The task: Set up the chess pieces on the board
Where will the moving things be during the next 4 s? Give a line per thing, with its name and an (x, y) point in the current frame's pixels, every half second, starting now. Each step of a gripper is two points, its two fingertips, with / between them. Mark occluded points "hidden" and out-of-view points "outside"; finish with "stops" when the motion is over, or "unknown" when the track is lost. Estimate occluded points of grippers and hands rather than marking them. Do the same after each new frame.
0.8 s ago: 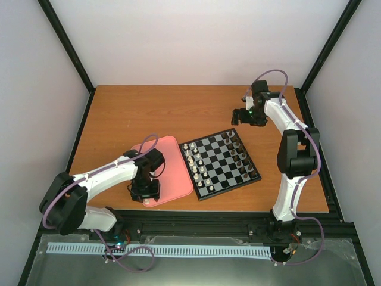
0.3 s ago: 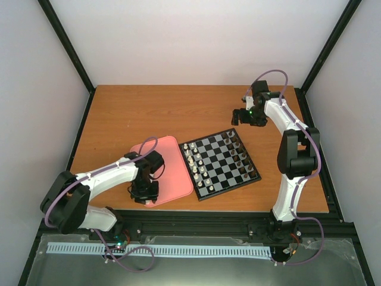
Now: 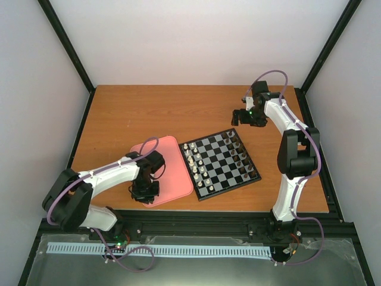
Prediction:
robot's left gripper: (150, 203)/(152, 203) (167, 181)/(169, 181) (193, 191)/(195, 191) (204, 190)/(206, 191) (201, 193)/(203, 194) (201, 192)/(203, 193) (199, 191)/(205, 194) (199, 186)/(208, 191) (180, 156)/(202, 163)

